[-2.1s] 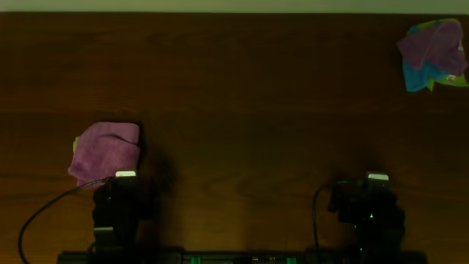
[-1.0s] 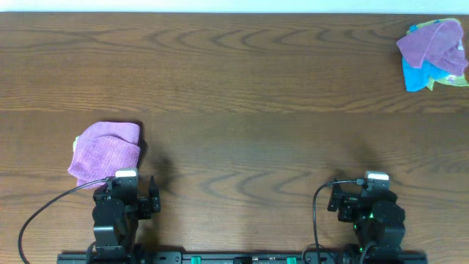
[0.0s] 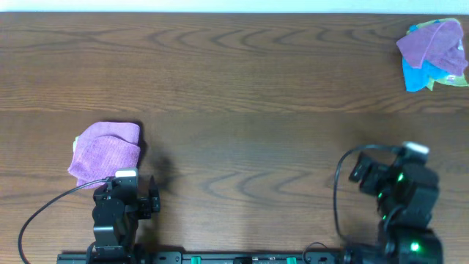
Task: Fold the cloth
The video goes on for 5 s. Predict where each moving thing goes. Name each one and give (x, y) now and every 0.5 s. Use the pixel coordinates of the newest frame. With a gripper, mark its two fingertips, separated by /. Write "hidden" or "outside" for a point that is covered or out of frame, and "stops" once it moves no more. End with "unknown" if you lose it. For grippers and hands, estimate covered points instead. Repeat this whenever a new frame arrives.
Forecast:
purple cloth: (433, 46) (433, 46) (433, 46) (433, 46) (433, 46) (433, 46) (433, 46) (433, 46) (433, 46) (433, 46) (424, 52)
robot's right gripper: (362, 152)/(402, 166) (391, 105)/(429, 125) (430, 65)/(466, 89) (430, 52)/(466, 72) (442, 29)/outside (422, 40)/(449, 60) (424, 45)/(448, 63) (432, 47)/(454, 64) (436, 57)/(440, 61) (438, 59)/(438, 59) (437, 46)/(437, 46)

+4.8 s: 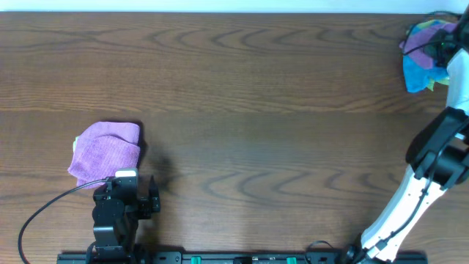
purple cloth: (432, 45) (411, 62) (395, 83) (368, 115) (319, 125) (288, 120) (281, 106) (284, 96) (284, 92) stops
robot's right gripper: (442, 49)/(442, 49) (419, 45)/(419, 45) (411, 56)/(411, 56) (375, 93)/(375, 93) (319, 106)/(319, 106) (283, 102)/(283, 102) (281, 78)/(281, 78) (278, 71)/(311, 64) (286, 98)/(322, 94) (268, 133)/(301, 128) (258, 138)/(287, 131)

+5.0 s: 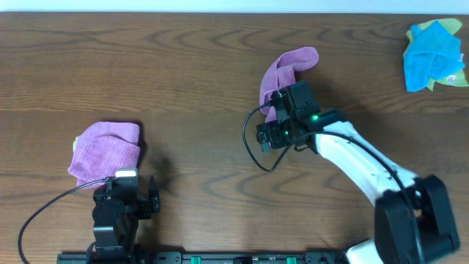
purple cloth: (284, 92) (284, 92) (276, 94) (267, 97) (258, 100) (264, 101) (271, 103) (280, 108) (298, 123) (303, 129) (303, 129)
robot's left gripper: (115, 179)/(151, 178) (116, 180)/(152, 178) (117, 180)/(153, 177) (120, 182)/(154, 175) (121, 177)/(155, 170) (130, 175)/(162, 171) (140, 176)/(170, 173) (143, 177)/(172, 174) (153, 178)/(181, 178) (157, 179)/(183, 178) (159, 180)/(183, 178)
robot's right gripper: (258, 138)/(287, 131) (257, 138)/(282, 133) (260, 134)/(277, 131) (243, 135)/(243, 135) (206, 130)/(206, 130) (232, 133)/(232, 133) (264, 129)/(264, 129) (304, 140)/(304, 140) (311, 137)/(335, 143) (284, 121)/(309, 124) (282, 124)/(302, 128)

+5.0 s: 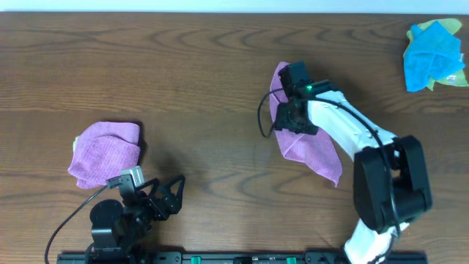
purple cloth: (303, 129) (300, 128) (298, 126) (287, 126) (250, 135) (240, 139) stops
robot's left gripper: (159, 180)/(183, 178) (159, 180)/(183, 178) (159, 180)/(183, 178) (159, 180)/(183, 178) (157, 180)/(182, 177) (158, 180)/(182, 177) (162, 184)/(185, 180) (155, 171)/(184, 162) (167, 157)/(198, 153) (172, 158)/(202, 154) (173, 158)/(202, 154)
robot's right gripper: (282, 124)/(302, 128) (286, 130)/(291, 131) (285, 129)/(287, 129) (281, 122)/(281, 122) (234, 132)/(242, 130) (233, 135)/(255, 131) (271, 155)/(297, 144) (277, 189)/(298, 171) (271, 206)/(289, 185) (268, 197)/(283, 178) (272, 178)/(275, 175)

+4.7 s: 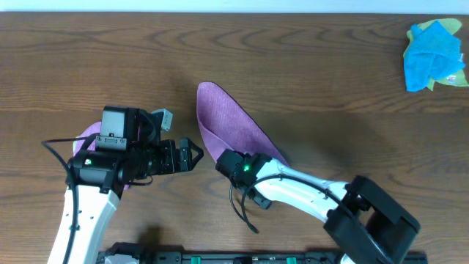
robot's left gripper: (172, 158)/(202, 154) (173, 156)/(203, 153) (172, 148)/(201, 143) (176, 143)/(201, 125) (196, 134)/(217, 114) (213, 143)/(229, 116) (230, 149)/(245, 121) (235, 151)/(248, 126) (229, 165)/(247, 143) (216, 165)/(235, 141) (209, 177)/(231, 154)
robot's right gripper: (267, 193)/(280, 176) (283, 173)/(283, 173) (280, 154)/(280, 154) (281, 151)/(281, 151) (281, 148)/(281, 148) (281, 148)/(281, 148) (281, 148)/(281, 148) (281, 148)/(281, 148) (281, 147)/(281, 147) (281, 147)/(281, 147) (278, 143)/(278, 143)

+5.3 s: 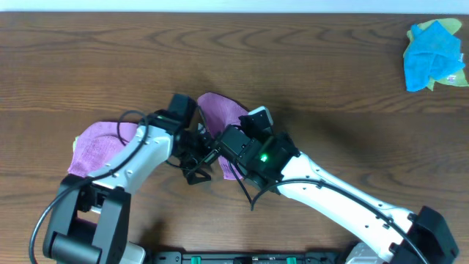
purple cloth: (232, 135) (232, 135) (232, 135) (230, 134) (226, 134) (223, 133) (221, 142) (219, 153) (217, 164) (223, 150) (230, 143)
robot's left gripper: (213, 177)/(237, 156) (221, 175)/(239, 158) (227, 174)/(240, 161) (231, 168)/(231, 168) (198, 161)/(198, 160) (194, 152)/(195, 152) (188, 149)/(188, 149) (180, 158)/(181, 157) (175, 161)/(176, 161) (177, 141)/(178, 141) (180, 128)/(180, 127)
robot's right gripper: (278, 142)/(278, 142) (278, 142)/(278, 142) (278, 142)/(278, 142) (278, 142)/(278, 142) (273, 146)/(273, 146) (266, 138)/(266, 138) (274, 153)/(274, 153) (277, 171)/(277, 171) (278, 167)/(278, 167) (282, 138)/(282, 138) (282, 122)/(282, 122)

